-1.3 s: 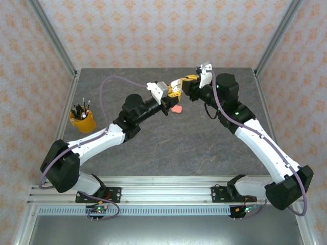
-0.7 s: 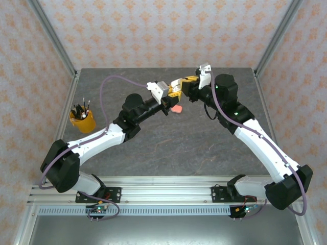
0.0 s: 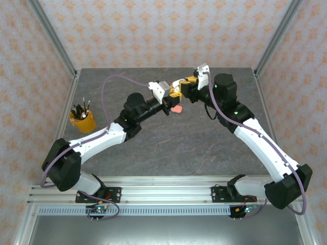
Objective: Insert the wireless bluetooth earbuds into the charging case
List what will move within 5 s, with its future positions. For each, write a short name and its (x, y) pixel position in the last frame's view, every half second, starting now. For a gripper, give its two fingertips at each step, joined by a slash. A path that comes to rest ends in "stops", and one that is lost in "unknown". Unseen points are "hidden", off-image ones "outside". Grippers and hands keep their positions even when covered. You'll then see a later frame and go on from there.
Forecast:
white charging case: (178, 86) (178, 85) (178, 86) (180, 88) (184, 94) (183, 98) (180, 96) (177, 109) (177, 124) (176, 127) (176, 127)
robot's left gripper: (179, 88)/(182, 91) (179, 88)/(182, 91) (179, 89)/(182, 92) (180, 90)/(182, 93) (183, 97)/(185, 100) (181, 98)/(183, 101) (177, 95)/(180, 97) (176, 113)/(178, 113) (176, 125)/(178, 125) (165, 125)/(180, 124) (125, 98)/(144, 101)
robot's right gripper: (181, 83)/(185, 80) (180, 83)/(186, 80) (183, 80)/(190, 77) (194, 59)/(202, 59) (181, 69)/(188, 70) (183, 89)/(187, 89) (202, 97)/(207, 99) (204, 109)/(209, 112) (205, 107)/(210, 110) (207, 106)/(215, 110) (225, 101)/(243, 111)

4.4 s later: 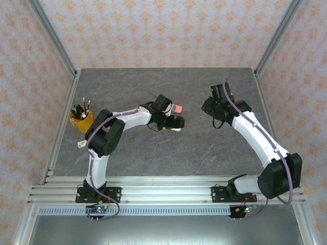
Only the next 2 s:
robot's left gripper: (169, 127)/(182, 126) (135, 99)/(153, 101) (101, 117)/(120, 119) (102, 117)/(120, 118) (100, 115)/(118, 114)
robot's right gripper: (206, 106)/(212, 110) (219, 100)/(237, 111) (233, 110)/(251, 118) (227, 117)/(244, 123) (225, 113)/(242, 119)

